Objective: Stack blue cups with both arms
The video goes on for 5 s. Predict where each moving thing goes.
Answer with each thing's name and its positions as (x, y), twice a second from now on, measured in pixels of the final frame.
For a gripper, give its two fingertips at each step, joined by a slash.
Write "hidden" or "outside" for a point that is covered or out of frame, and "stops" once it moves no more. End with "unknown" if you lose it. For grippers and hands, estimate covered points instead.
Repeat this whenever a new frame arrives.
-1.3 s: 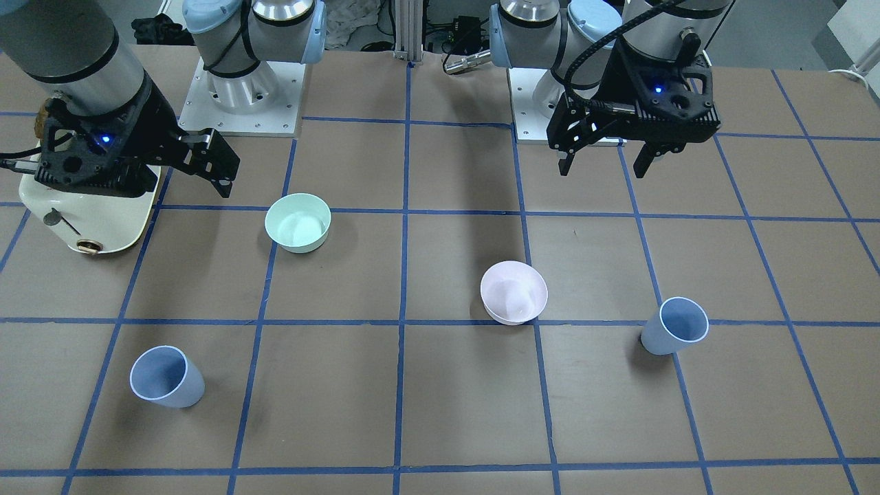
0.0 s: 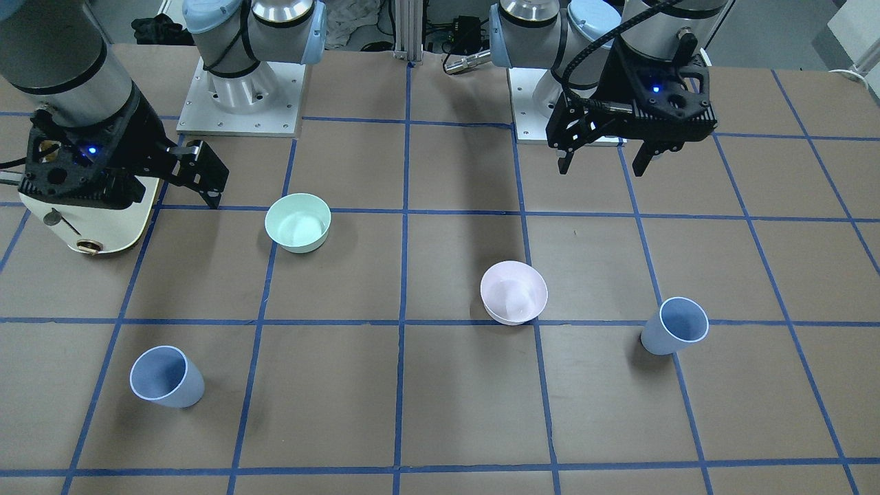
blue cup: (166, 377) (166, 377) (166, 377) (166, 377) (166, 377) (166, 377) (166, 377) (164, 374) (162, 371) (203, 349) (261, 320)
blue cup: (674, 326) (674, 326) (674, 326) (674, 326) (674, 326) (647, 338) (583, 367) (505, 359) (421, 335) (394, 328) (390, 327)
robot's left gripper: (632, 173)/(564, 172) (631, 178)/(563, 176) (653, 235)/(590, 236) (687, 299)/(637, 308) (673, 320)/(642, 325) (654, 330)/(651, 330) (587, 360)/(585, 361) (440, 341)/(437, 341) (380, 317)/(376, 317) (397, 328)/(364, 326) (490, 261)/(424, 258)
robot's right gripper: (215, 203)/(146, 197) (216, 203)/(146, 197) (210, 220)/(140, 213) (142, 317)/(70, 312) (144, 382)/(81, 379) (164, 375)/(106, 371) (168, 367)/(118, 365) (147, 367)/(142, 367) (137, 366)/(134, 366) (149, 352)/(147, 351) (218, 317)/(215, 317)

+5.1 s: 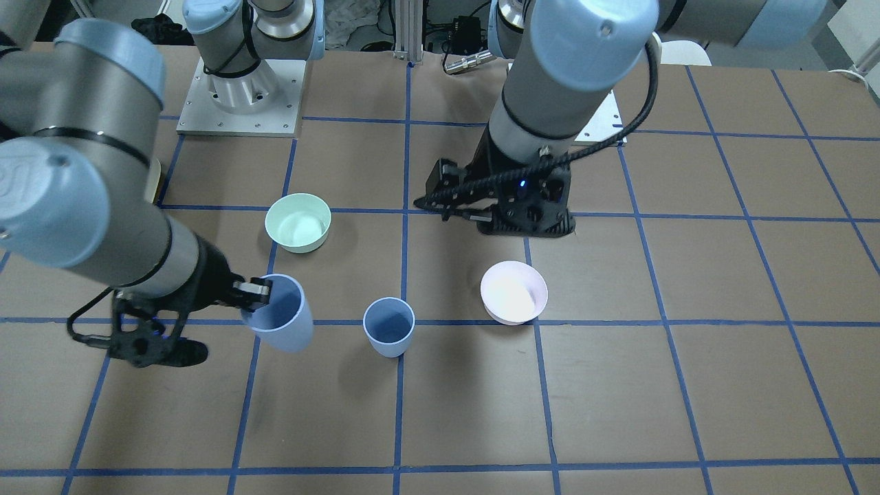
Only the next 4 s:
blue cup: (278, 312) (326, 304) (374, 295) (387, 299) (387, 308) (386, 316) stops
robot's left gripper: (514, 218)/(448, 216) (563, 175)/(500, 175) (584, 199)/(518, 196) stops
robot's right gripper: (253, 304)/(250, 303) (351, 274)/(347, 274) (363, 275)/(360, 275) (367, 292)/(364, 292) (368, 295)/(363, 294) (374, 298)/(325, 286) (292, 283)/(221, 279) (226, 225)/(154, 224) (220, 202)/(150, 197)

